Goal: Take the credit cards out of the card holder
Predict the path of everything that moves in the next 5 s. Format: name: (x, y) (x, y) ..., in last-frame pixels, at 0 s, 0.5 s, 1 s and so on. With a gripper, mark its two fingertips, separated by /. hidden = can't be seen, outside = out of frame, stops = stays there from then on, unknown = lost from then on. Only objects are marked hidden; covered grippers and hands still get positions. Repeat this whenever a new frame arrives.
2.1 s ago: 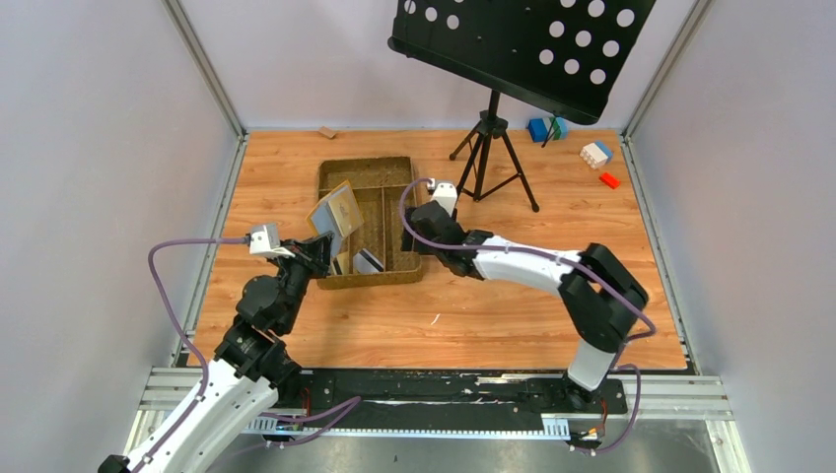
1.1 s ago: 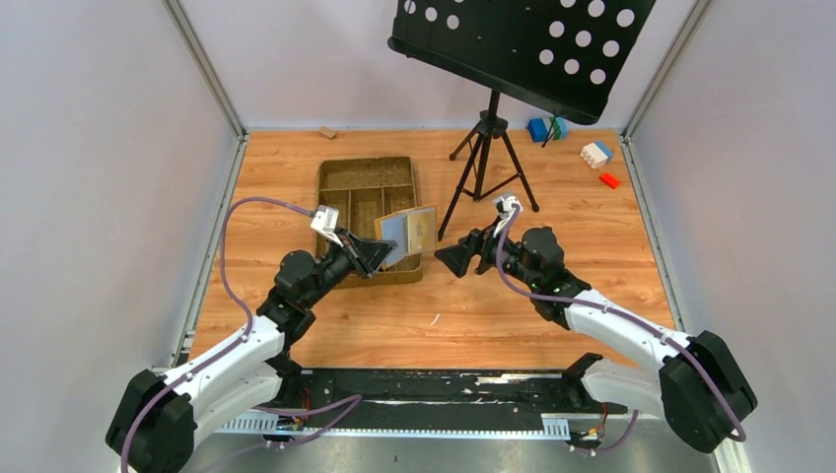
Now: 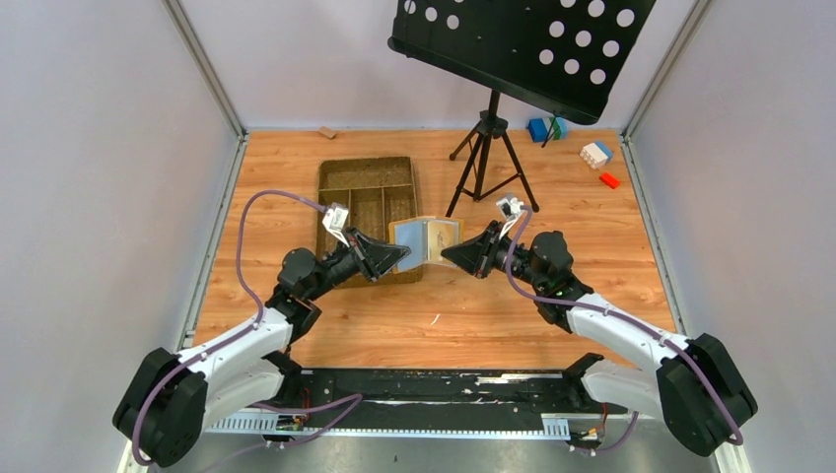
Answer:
robot's left gripper: (407, 246)/(409, 248) (409, 246)/(422, 252) (413, 250)/(422, 254) (416, 251)/(419, 252) (417, 250)/(419, 251) (412, 250)/(417, 252) (377, 236)/(393, 238) (413, 248)/(422, 253) (404, 243)/(411, 244) (374, 238)/(383, 237) (381, 236)/(388, 241)

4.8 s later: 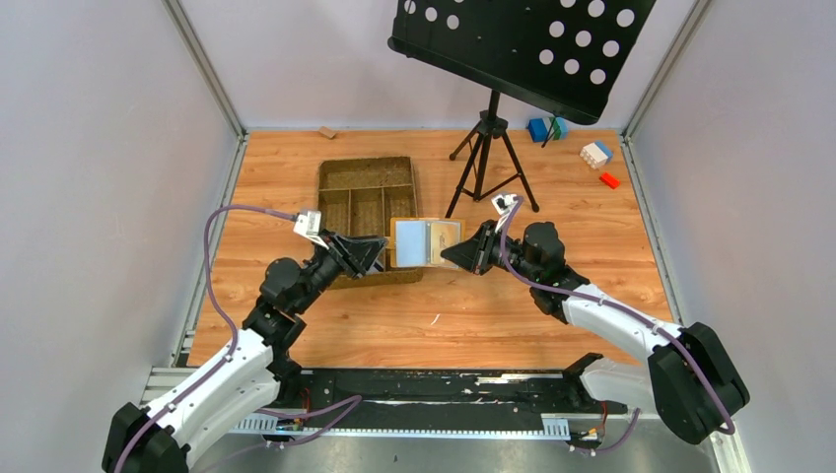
robot's left gripper: (377, 236)/(385, 238) (401, 243)/(409, 249) (409, 248)/(417, 251) (407, 250)/(413, 251) (401, 247)/(407, 248) (394, 245)/(404, 247) (421, 254)/(426, 256) (421, 252)/(426, 255) (399, 242)/(419, 247) (414, 244)/(427, 253) (417, 244)/(424, 250)

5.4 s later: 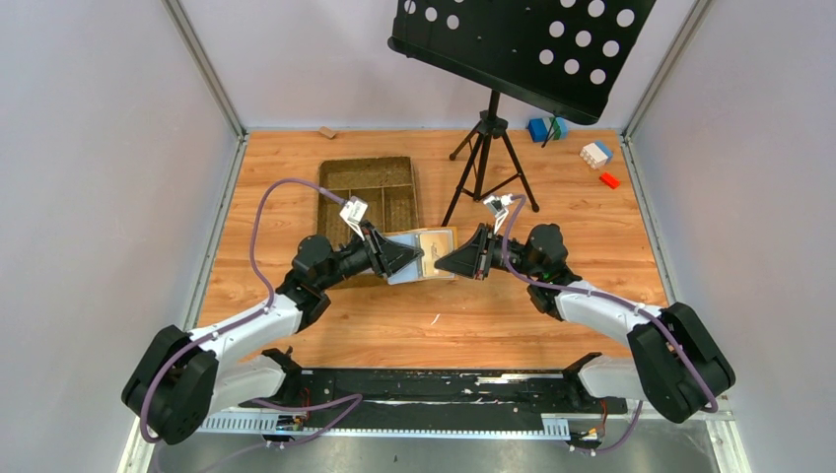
robot's left gripper: (418, 248)/(423, 251) (419, 251)/(420, 252) (417, 251)/(418, 251) (416, 248)/(422, 251) (419, 247)/(419, 247) (416, 245)/(416, 246) (419, 246)/(419, 246) (418, 245)/(420, 245) (419, 244)/(420, 244) (420, 244)/(420, 244) (403, 240)/(408, 239)
robot's right gripper: (435, 263)/(435, 263) (435, 262)/(437, 259) (440, 256)/(441, 255) (440, 254)/(440, 254) (440, 253)/(441, 251) (440, 254)/(442, 250) (443, 250)/(443, 250) (449, 246)/(449, 246) stops

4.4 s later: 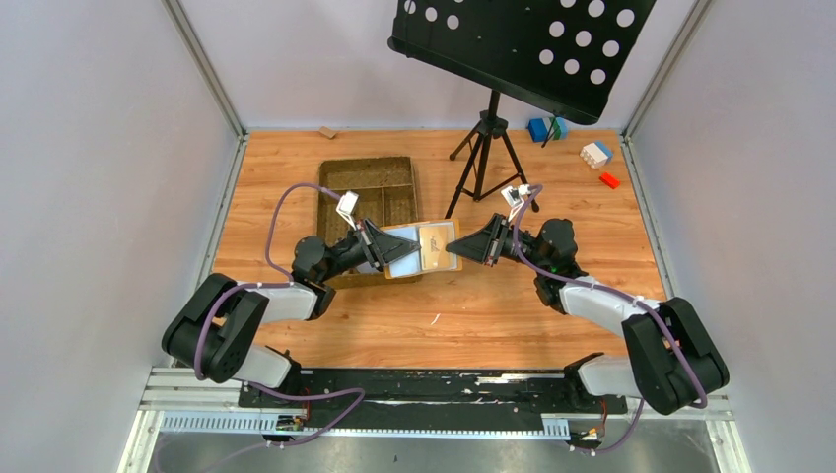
robot's left gripper: (420, 244)/(421, 244) (407, 241)/(410, 240) (387, 234)/(391, 235) (418, 249)/(421, 251) (423, 251)/(427, 253) (426, 250)/(427, 250) (427, 247)/(427, 247) (427, 249)/(427, 249) (424, 255)/(424, 255) (418, 255)/(418, 255) (426, 252)/(428, 252)

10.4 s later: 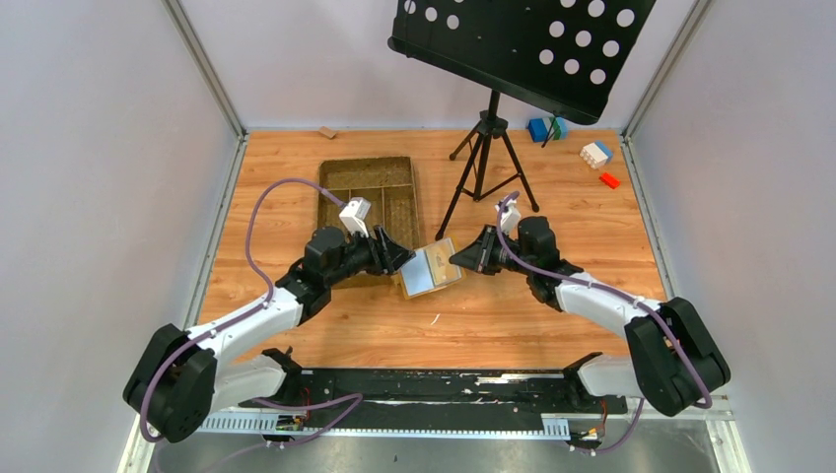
open tan card holder: (428, 268) (435, 257) (443, 247) (455, 237) (458, 236) (458, 239) (454, 243) (442, 250) (440, 251) stops
robot's left gripper: (400, 251)/(415, 252) (400, 250)/(417, 251) (393, 246)/(416, 252) (395, 242)/(417, 250) (395, 241)/(417, 249) (396, 243)/(417, 251) (405, 249)/(424, 255) (417, 259)/(434, 266) (418, 259)/(435, 265) (429, 262)/(438, 267) (436, 264)/(440, 266)
robot's right gripper: (451, 259)/(451, 259) (457, 250)/(457, 250) (465, 241)/(465, 241) (479, 234)/(479, 234) (483, 234)/(483, 234) (483, 235)/(483, 235) (474, 243)/(475, 243) (465, 246)/(465, 246) (465, 246)/(465, 246) (461, 247)/(461, 247) (456, 248)/(456, 248)

